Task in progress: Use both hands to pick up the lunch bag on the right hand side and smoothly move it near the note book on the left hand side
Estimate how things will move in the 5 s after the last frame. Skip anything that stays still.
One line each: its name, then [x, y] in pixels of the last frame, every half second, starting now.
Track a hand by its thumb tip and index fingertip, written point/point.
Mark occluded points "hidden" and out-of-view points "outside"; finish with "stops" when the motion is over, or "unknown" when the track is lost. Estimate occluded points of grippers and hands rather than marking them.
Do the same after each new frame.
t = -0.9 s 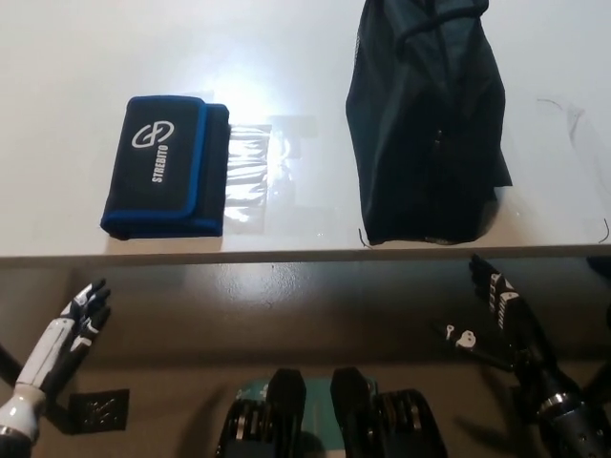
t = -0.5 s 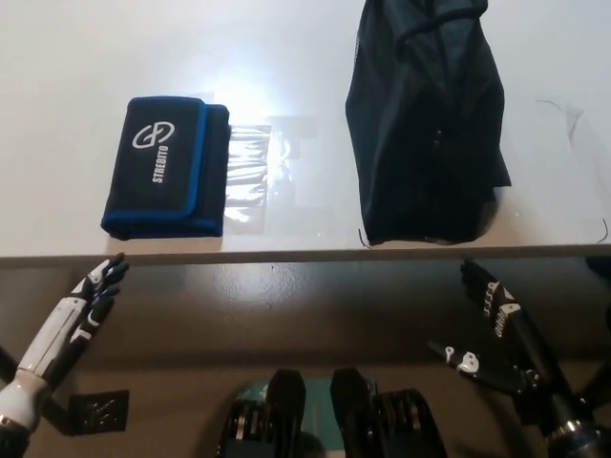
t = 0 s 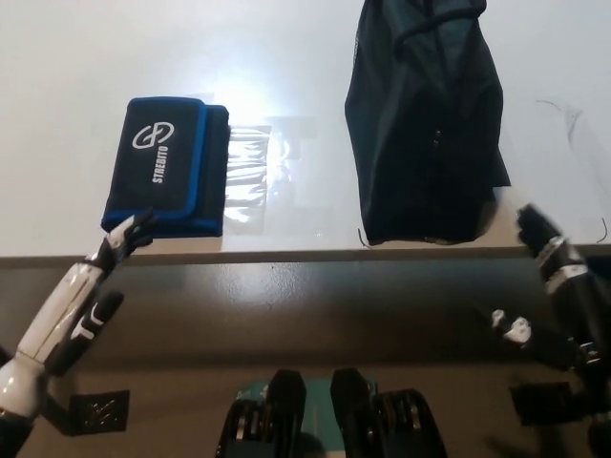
black lunch bag: [427, 118] [427, 118] [427, 118] [427, 118] [427, 118] [419, 117] [381, 113] [336, 112] [288, 112] [263, 114] [273, 117]
left robot hand: [120, 294]/[151, 210] [175, 195]/[212, 99] [259, 109]/[281, 46] [313, 52]/[327, 24] [332, 27]/[351, 26] [341, 24]/[362, 35] [318, 27]/[340, 38] [267, 36]/[290, 43] [210, 32]/[234, 36] [177, 30]/[206, 26] [176, 103]/[196, 93]
right robot hand: [476, 311]/[528, 205] [527, 238]/[607, 139] [538, 171]/[607, 98] [525, 123]/[585, 68] [513, 104]/[553, 53] [488, 80]/[499, 53] [442, 63]/[445, 45] [392, 59]/[393, 43] [335, 56]/[341, 39] [303, 52]/[307, 38] [339, 94]/[366, 71]

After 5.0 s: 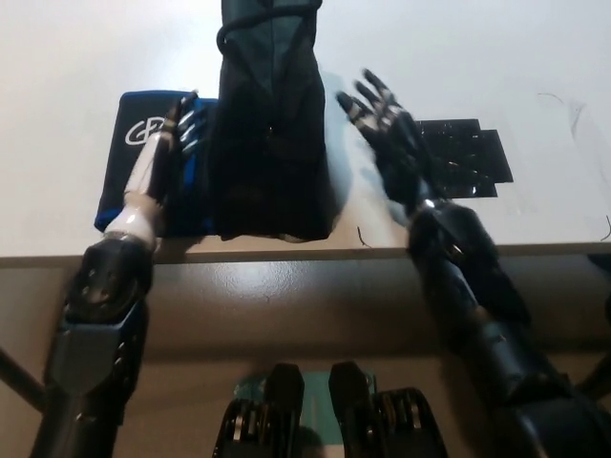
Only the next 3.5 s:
left robot hand: [176, 103]/[196, 93] [118, 157]/[140, 136] [80, 248]/[100, 214] [71, 297]/[89, 265] [73, 301]/[90, 273] [74, 295]/[92, 267] [74, 291]/[93, 263] [74, 283]/[92, 255]
right robot hand: [339, 94]/[366, 71] [416, 160]/[458, 114] [457, 250]/[512, 185] [468, 294]/[523, 224] [470, 298]/[523, 229] [470, 297]/[524, 227] [468, 297]/[515, 228] [457, 301]/[499, 232]

